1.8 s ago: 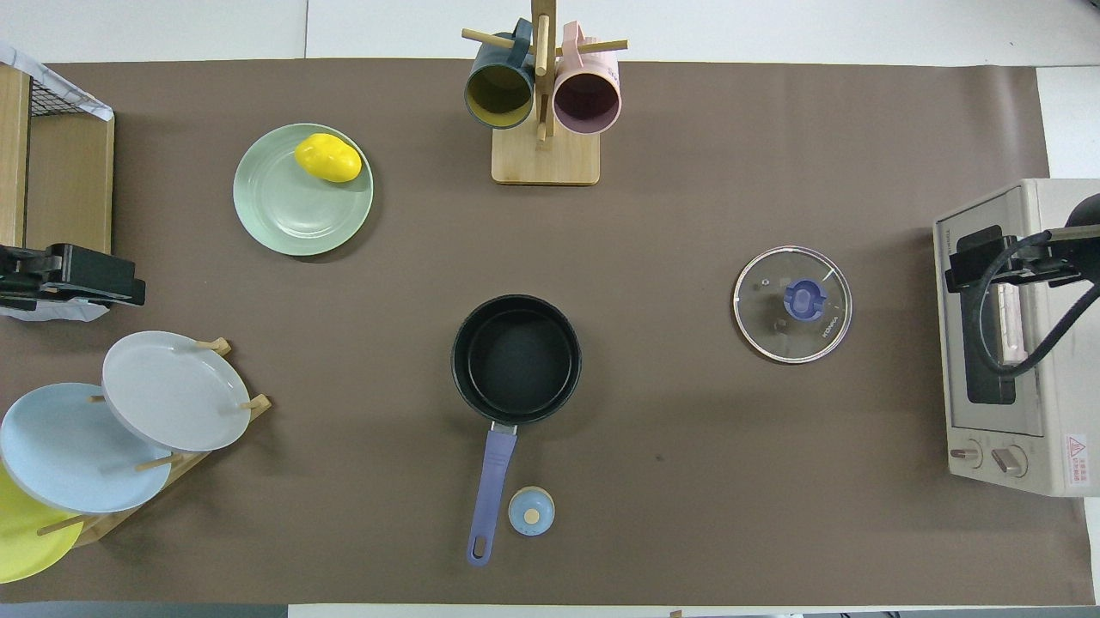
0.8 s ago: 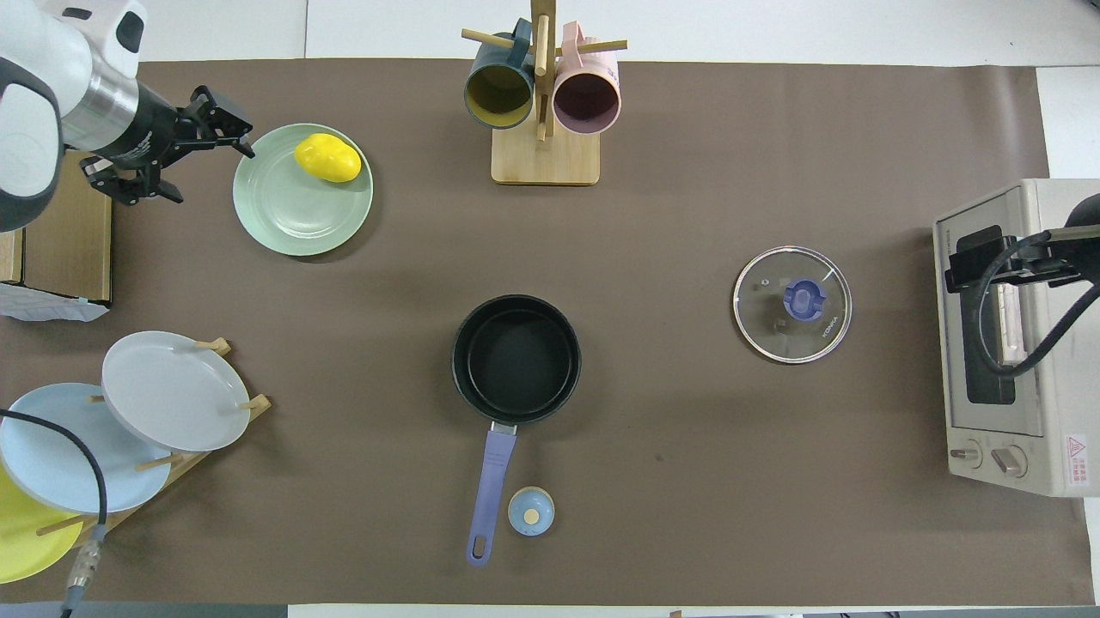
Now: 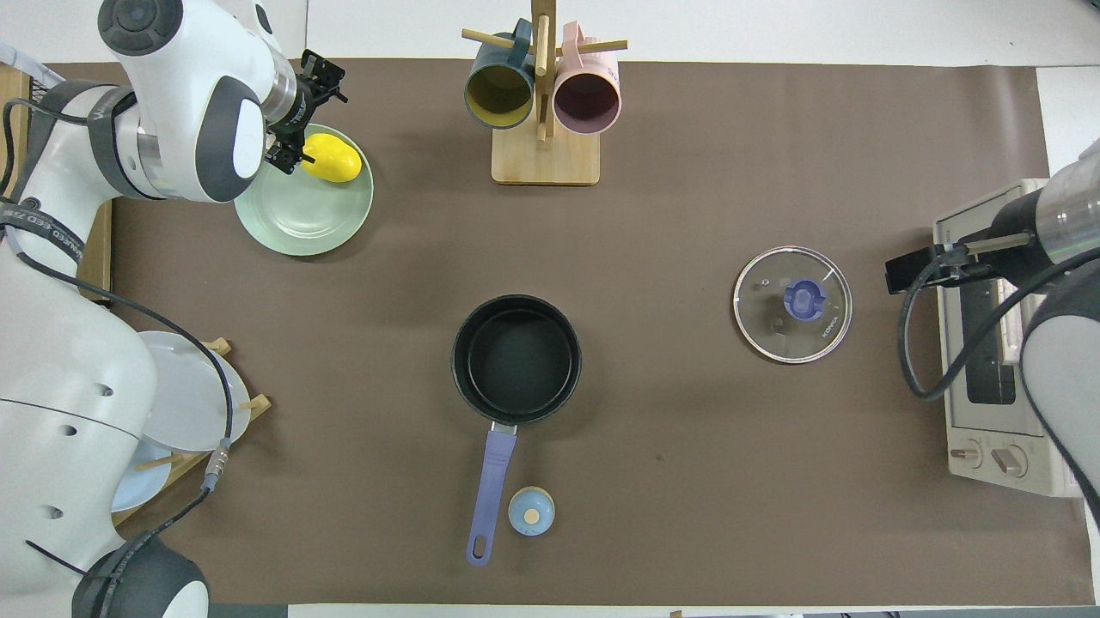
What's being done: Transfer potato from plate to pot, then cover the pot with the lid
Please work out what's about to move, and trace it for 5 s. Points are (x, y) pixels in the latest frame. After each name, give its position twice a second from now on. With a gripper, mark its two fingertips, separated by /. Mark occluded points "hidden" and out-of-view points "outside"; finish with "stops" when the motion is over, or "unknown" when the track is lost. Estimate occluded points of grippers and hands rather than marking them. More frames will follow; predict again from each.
yellow potato: (328, 158) (328, 158) (328, 158) (329, 159) (323, 154) (347, 177) (413, 241) (461, 287) hidden hidden hidden
robot's left gripper: (339, 101)/(310, 157) (332, 118)/(305, 172) (333, 123)/(306, 176) (337, 134)/(318, 173) (331, 132)/(313, 169) (297, 119)/(269, 163) (441, 223)/(393, 253) (502, 307)/(455, 319) (517, 338)/(470, 345) (527, 363)/(482, 367) (533, 365)/(489, 369)
robot's right gripper: (930, 263)/(845, 279) (838, 243)/(772, 265) (813, 256)/(755, 283) (821, 266)/(768, 293) (819, 276)/(766, 303) (818, 282)/(767, 304) (814, 285)/(769, 304) (810, 292)/(773, 307) (813, 285)/(777, 301) (813, 278)/(776, 293) (803, 276)/(766, 291)

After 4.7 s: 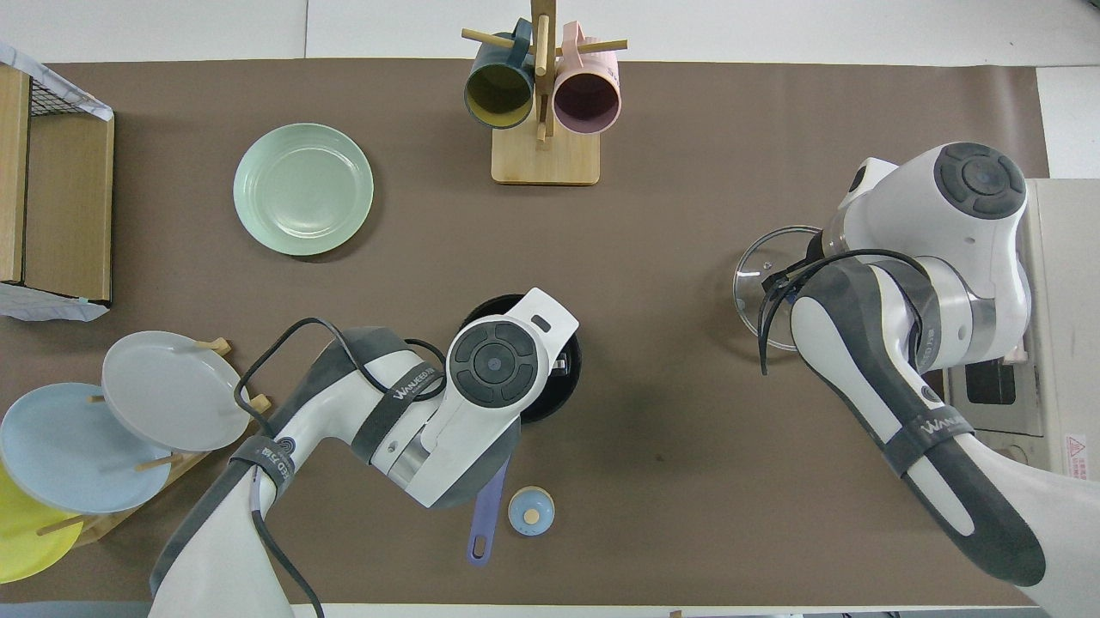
glass lid with blue knob: (794, 288) (789, 288) (780, 290) (728, 295) (657, 312) (574, 342) (529, 358) (514, 362) stops
robot's left gripper: (532, 365)/(488, 369) (534, 365)/(488, 369) (525, 346)/(457, 354) (376, 268)/(289, 280) (174, 259)/(73, 259) (105, 286)/(0, 283) (106, 291)/(3, 291) (115, 275)/(12, 275) (119, 275)/(16, 280) stops
robot's right gripper: (810, 275)/(772, 290) (799, 276)/(762, 291) (794, 276)/(757, 291) (749, 279)/(709, 288) (640, 313)/(595, 314) (554, 356)/(509, 353) (540, 363)/(496, 359) (529, 357)/(486, 351) stops

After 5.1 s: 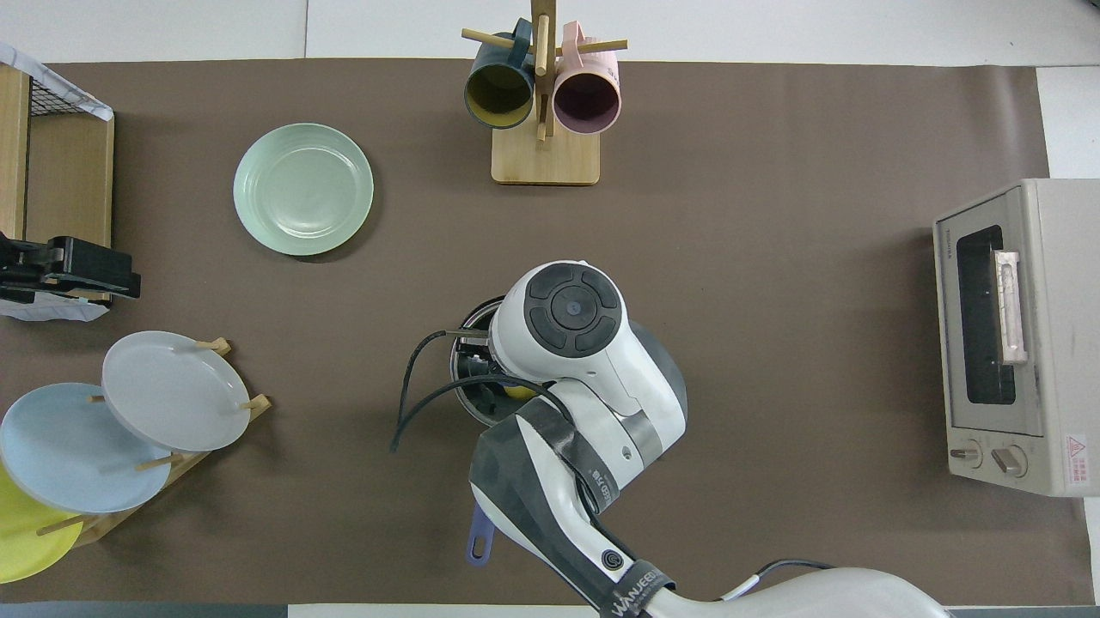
robot's right gripper: (531, 358)/(488, 352) (530, 355)/(487, 350) (529, 354)/(487, 350) (527, 351)/(484, 348) (528, 349)/(485, 346) (528, 348)/(485, 346) (536, 346)/(482, 343) (605, 292)/(534, 293) (765, 260)/(683, 264) (973, 271)/(881, 284) (1036, 278)/(937, 288)

